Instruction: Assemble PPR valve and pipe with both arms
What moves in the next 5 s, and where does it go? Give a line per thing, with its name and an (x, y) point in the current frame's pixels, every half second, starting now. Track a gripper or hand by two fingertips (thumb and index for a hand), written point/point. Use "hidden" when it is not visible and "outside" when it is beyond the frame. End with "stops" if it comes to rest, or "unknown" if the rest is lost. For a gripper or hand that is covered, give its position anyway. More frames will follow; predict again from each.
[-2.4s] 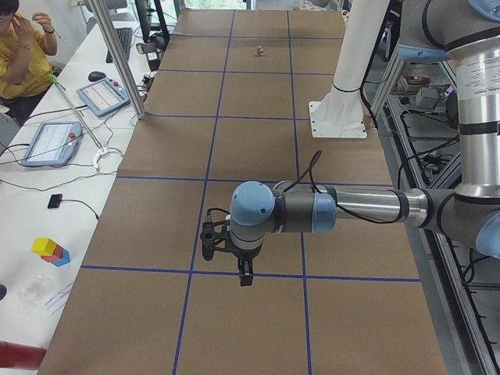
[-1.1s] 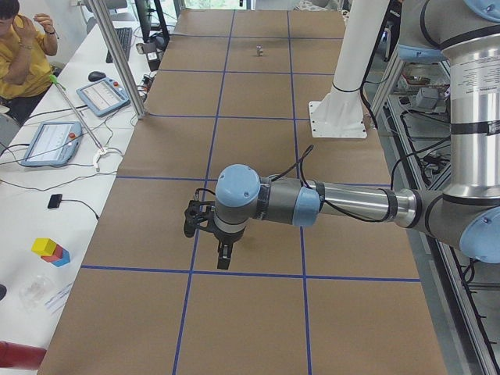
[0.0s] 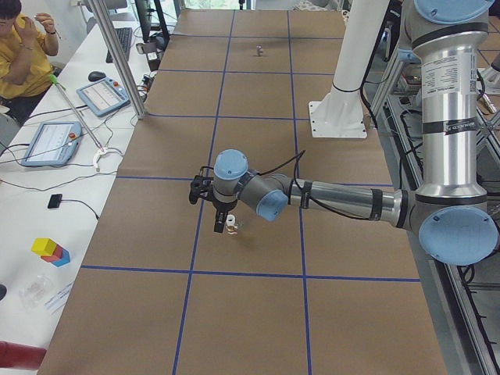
white PPR valve: (232, 224) (232, 224) (232, 224) (232, 224) (232, 224) (232, 222) (231, 204) (230, 185) (236, 157) (244, 129) (245, 115)
hand on the left: (17, 23)/(21, 17) (25, 42)/(30, 41) (33, 61)/(40, 65) (36, 70)/(44, 76) (37, 72)/(45, 78) (38, 75)/(45, 80) (39, 77)/(46, 82) stops
hand on the right: (38, 21)/(35, 17) (34, 18)/(30, 13) (29, 15)/(26, 9) (27, 13)/(23, 7) (26, 12)/(23, 7) (26, 12)/(23, 6) (26, 14)/(23, 8) (26, 15)/(23, 10) (26, 15)/(23, 9) (26, 14)/(22, 8) (27, 20)/(24, 17)
robot's left gripper: (219, 229)/(225, 206) (224, 229)/(230, 208) (225, 230)/(232, 210) (225, 231)/(232, 212) (227, 233)/(234, 213) (229, 232)/(234, 217) (231, 224)/(234, 214) (230, 197)/(232, 187) (235, 158)/(235, 150) (246, 130)/(245, 124) (246, 114)/(244, 108)

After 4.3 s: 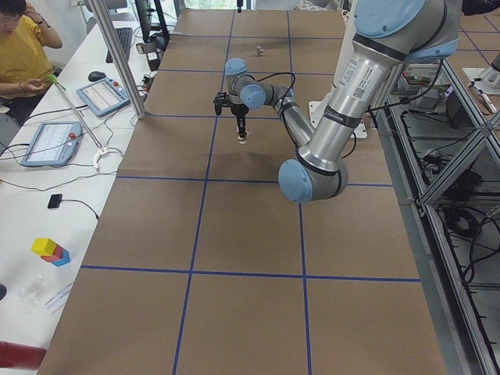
white PPR valve: (243, 135) (245, 117) (244, 113) stops
hand on the right: (26, 14)/(23, 9) (25, 13)/(22, 7) (32, 42)/(28, 43) (38, 66)/(35, 72) (41, 73)/(39, 79) (43, 77)/(42, 83) (40, 55)/(37, 56) (34, 22)/(30, 17) (29, 9)/(24, 4) (30, 9)/(25, 3) (31, 18)/(27, 15)
robot's left gripper: (243, 137)/(243, 130) (247, 119)/(245, 113) (244, 111)/(242, 105) (244, 113)/(243, 108) (244, 114)/(243, 108) (244, 115)/(242, 104) (243, 107)/(241, 94) (247, 117)/(247, 103) (249, 134)/(253, 119) stops
robot's right gripper: (240, 14)/(241, 8) (240, 14)/(241, 8) (240, 14)/(241, 8) (240, 14)/(241, 8) (240, 14)/(241, 8) (240, 14)/(241, 8) (239, 14)/(241, 8) (239, 15)/(241, 9) (240, 24)/(242, 19) (243, 38)/(247, 33) (253, 50)/(254, 43)

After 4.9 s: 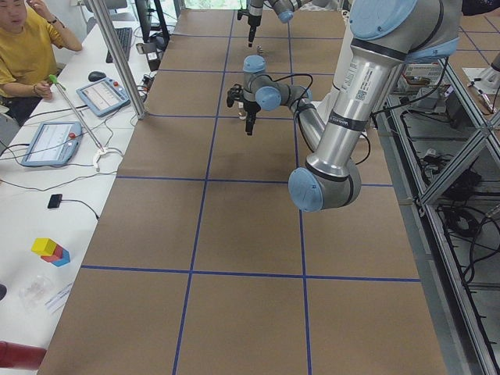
small metal pipe fitting: (259, 51) (259, 51) (259, 51) (259, 51) (257, 49) (253, 46) (242, 45) hidden hidden hidden hidden
hand on the right: (30, 9)/(26, 3) (34, 48)/(31, 50) (38, 73)/(36, 80) (42, 76)/(41, 81) (44, 77)/(43, 82) (44, 77)/(43, 82) (39, 68)/(36, 75) (35, 50)/(31, 54) (32, 30)/(28, 29) (29, 11)/(24, 6) (30, 17)/(23, 16)
robot's left gripper: (250, 135)/(253, 121) (250, 136)/(254, 122) (250, 136)/(254, 122) (250, 136)/(254, 122) (250, 136)/(254, 122) (250, 136)/(254, 122) (250, 137)/(254, 123) (247, 145)/(252, 131) (244, 151)/(250, 137) stops
robot's right gripper: (250, 48)/(252, 41) (257, 50)/(258, 43) (258, 52)/(258, 45) (258, 51)/(258, 48) (258, 51)/(258, 48) (253, 45)/(253, 44) (239, 43)/(240, 41) (237, 49)/(239, 47) (240, 65)/(242, 63) (237, 83)/(240, 80) (237, 92)/(240, 88)

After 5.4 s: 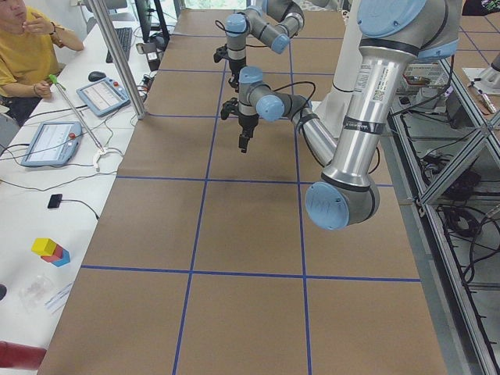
hand on the right: (30, 21)/(23, 24) (29, 19)/(21, 22) (29, 18)/(20, 20) (29, 17)/(20, 20) (29, 17)/(20, 19) (29, 17)/(20, 19) (29, 17)/(20, 19) (29, 18)/(20, 20) (30, 14)/(25, 11) (31, 11)/(28, 5) (31, 10)/(27, 5)

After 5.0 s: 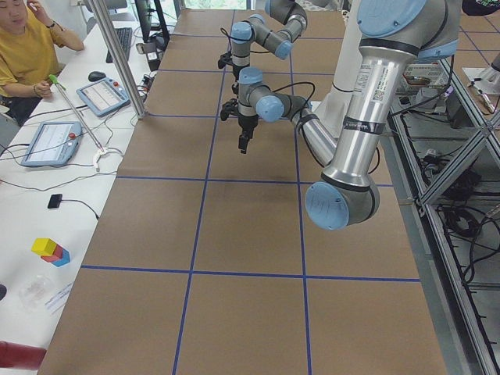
hand on the left: (45, 82)/(51, 89) (45, 82)/(51, 89) (45, 82)/(51, 89) (45, 82)/(51, 89) (45, 82)/(51, 89) (45, 82)/(51, 89) (45, 82)/(51, 89) (42, 71)/(48, 75) (36, 47)/(42, 46) (34, 38)/(39, 34) (34, 36)/(40, 33)
robot's left gripper: (244, 153)/(250, 139) (244, 153)/(250, 139) (243, 153)/(249, 139) (233, 163)/(240, 148) (212, 199)/(225, 182) (204, 251)/(219, 228) (213, 273)/(225, 246) (211, 270)/(223, 242) (210, 269)/(222, 242) (212, 272)/(224, 244) (217, 275)/(229, 247)
robot's right gripper: (239, 99)/(243, 94) (238, 99)/(243, 92) (227, 86)/(234, 77) (221, 63)/(225, 54) (226, 47)/(226, 38) (234, 29)/(232, 21) (241, 16)/(240, 9) (240, 10)/(239, 3) stops

